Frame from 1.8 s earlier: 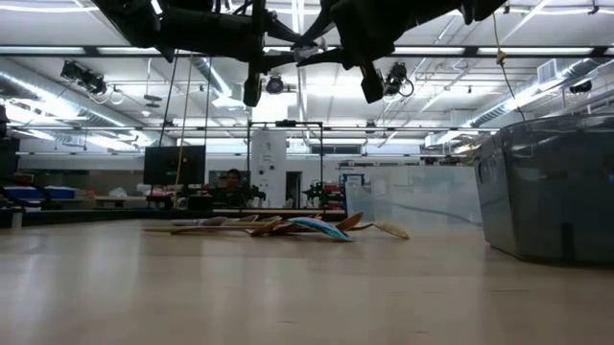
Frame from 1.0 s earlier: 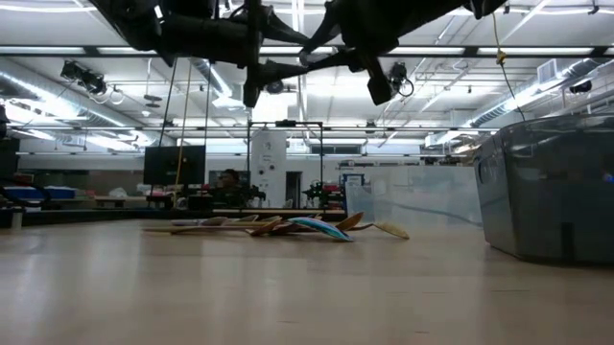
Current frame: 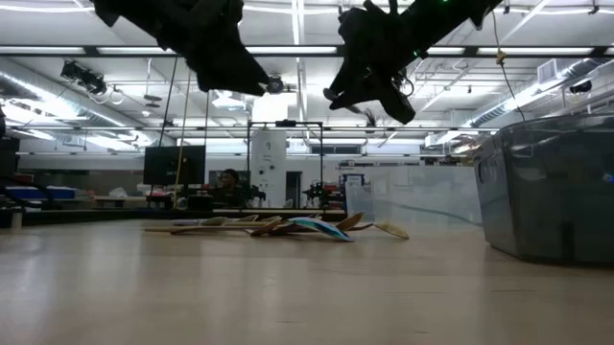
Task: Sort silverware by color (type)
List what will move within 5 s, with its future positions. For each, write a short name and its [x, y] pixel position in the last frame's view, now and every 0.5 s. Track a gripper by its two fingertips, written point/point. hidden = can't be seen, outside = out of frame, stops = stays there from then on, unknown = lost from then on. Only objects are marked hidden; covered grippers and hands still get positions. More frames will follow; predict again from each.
grey-handled silver spoon: [349, 106] [368, 132] [382, 149] [392, 160] [400, 172] hidden hidden hidden hidden hidden hidden
grey-handled silver spoon: [201, 222] [201, 222] [201, 222] [201, 222] [201, 222] [201, 222] [201, 222] [201, 222] [197, 222] [186, 222] [238, 162]
robot's left gripper: [264, 93]/[268, 81] [254, 109]/[258, 94] [256, 103]/[260, 85] [259, 89]/[256, 64] [237, 155]/[230, 145] [231, 195]/[230, 199] [213, 204]/[209, 208] [202, 213]/[193, 214] [189, 233]/[180, 235] [182, 233]/[180, 233] [234, 168]/[234, 166]
robot's right gripper: [332, 106]/[328, 98] [356, 136]/[353, 130] [362, 146]/[360, 141] [379, 159]/[375, 154] [395, 181]/[392, 177] [393, 181]/[388, 175] [385, 165]/[386, 159] [376, 118]/[379, 115] [364, 81]/[365, 88] [352, 109]/[352, 114] [345, 106]/[345, 109]

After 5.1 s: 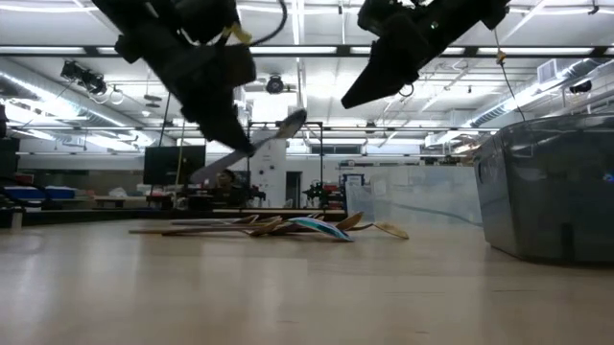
grey-handled silver spoon: [251, 148] [301, 90] [315, 45] [318, 46] [312, 67] [305, 85] [293, 109] [274, 138] [298, 139] [321, 139] [344, 140]
robot's left gripper: [254, 152]/[254, 150] [307, 91]/[307, 88] [324, 40]/[324, 36] [323, 43]/[323, 38] [315, 76]/[316, 71] [313, 81]/[314, 77] [291, 123]/[292, 120] [277, 142]/[279, 140] [281, 149]/[283, 148] [316, 162]/[318, 162] [343, 142]/[344, 143]
robot's right gripper: [342, 101]/[343, 105] [340, 83]/[344, 89] [324, 45]/[329, 56] [328, 55]/[332, 60] [346, 95]/[346, 92] [351, 100]/[351, 96] [363, 100]/[363, 98] [362, 90]/[364, 87] [360, 89]/[361, 85] [383, 106]/[387, 100] [409, 110]/[415, 105]

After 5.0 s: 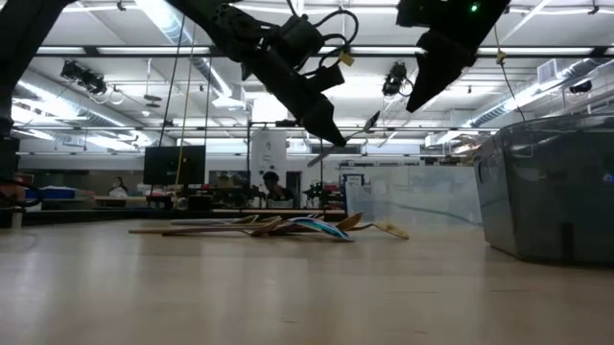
grey-handled silver spoon: [344, 140] [352, 137] [362, 119] [362, 112] [362, 111] [366, 118] [370, 125] [372, 129] hidden hidden hidden
robot's left gripper: [343, 142]/[344, 143] [352, 139]/[354, 139] [365, 117]/[368, 118] [358, 111]/[361, 111] [362, 108]/[364, 108] [357, 107]/[366, 105] [316, 108]/[323, 106] [283, 97]/[285, 90] [281, 91]/[283, 83] [298, 67]/[298, 55] [292, 116]/[286, 109]
robot's right gripper: [409, 110]/[415, 105] [398, 85]/[394, 73] [388, 89]/[380, 76] [396, 100]/[388, 89] [393, 102]/[391, 100] [395, 106]/[394, 105] [408, 117]/[407, 116] [410, 140]/[409, 139] [419, 152]/[418, 151] [418, 163]/[417, 162] [417, 192]/[416, 191]

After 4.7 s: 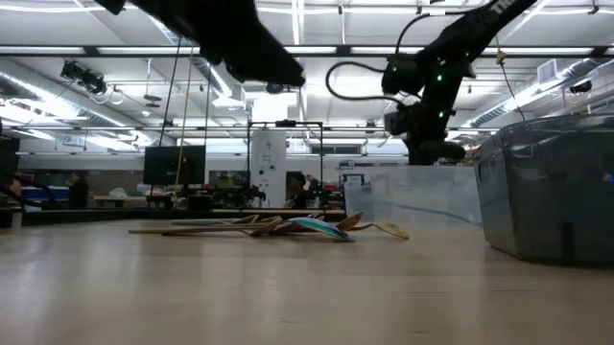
iridescent spoon: [269, 229] [269, 229] [269, 229] [264, 230] [262, 230] [262, 230] [260, 229] [274, 205] [307, 168] [340, 136] [371, 111]
robot's left gripper: [303, 83]/[301, 72] [290, 118]/[284, 111] [256, 173]/[253, 175] [241, 227]/[234, 233] [244, 206]/[237, 207] [237, 234]/[227, 235] [219, 238]/[217, 239] [230, 214]/[228, 213] [278, 167]/[277, 166] [324, 141]/[324, 140] [357, 111]/[358, 111]
robot's right gripper: [412, 178]/[412, 178] [417, 191]/[415, 188] [397, 154]/[396, 151] [372, 127]/[374, 128] [366, 115]/[368, 118] [364, 96]/[366, 101] [379, 70]/[379, 79] [398, 72]/[398, 82] [406, 79]/[405, 88] [403, 72]/[403, 80] [383, 37]/[385, 45]

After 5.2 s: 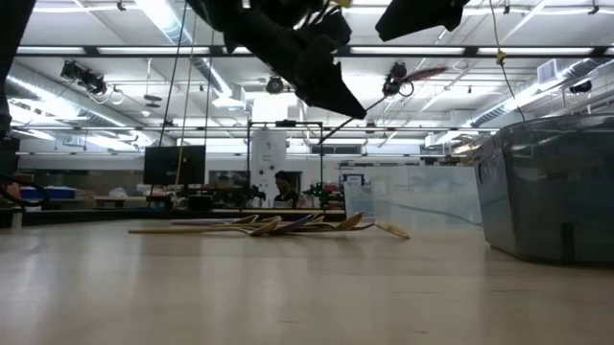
iridescent spoon: [383, 102] [385, 115] [385, 117] [391, 103] [396, 100] [430, 123] [453, 124] [451, 135] [445, 178] [437, 212] hidden
robot's left gripper: [363, 115]/[364, 115] [362, 138]/[363, 138] [364, 128]/[365, 127] [370, 107]/[371, 105] [375, 104]/[377, 100] [342, 136]/[345, 132] [290, 141]/[290, 138] [264, 124]/[263, 121] [244, 130]/[242, 126] [242, 132]/[239, 128] [224, 169]/[221, 169]
robot's right gripper: [378, 32]/[381, 39] [409, 75]/[407, 73] [396, 111]/[390, 99] [392, 111]/[387, 100] [387, 108]/[387, 107] [420, 130]/[419, 129] [436, 133]/[436, 133] [441, 146]/[441, 145] [443, 176]/[443, 176] [448, 192]/[449, 190] [422, 156]/[423, 156]

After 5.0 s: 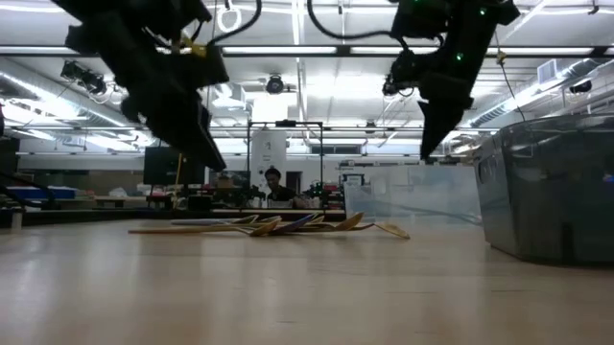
grey-handled silver spoon: [238, 221] [238, 221] [238, 221] [238, 221] [238, 221] [235, 220] [235, 220] [228, 220] [239, 198] [253, 183] [266, 163]
grey-handled silver spoon: [215, 221] [215, 221] [215, 221] [215, 221] [212, 221] [199, 223] stops
robot's left gripper: [224, 169]/[221, 169] [219, 187]/[217, 190] [224, 188]/[223, 192] [209, 207]/[210, 209] [198, 224]/[202, 224] [207, 219]/[207, 221] [201, 233]/[202, 234] [199, 228]/[200, 228] [216, 199]/[217, 198] [231, 188]/[232, 186] [237, 177]/[238, 174]
robot's right gripper: [422, 156]/[423, 156] [386, 123]/[387, 126] [361, 94]/[362, 98] [347, 72]/[348, 77] [345, 70]/[346, 75] [345, 69]/[346, 74] [344, 64]/[344, 70] [345, 65]/[345, 71] [350, 99]/[350, 98] [328, 126]/[327, 122] [311, 126]/[309, 117]

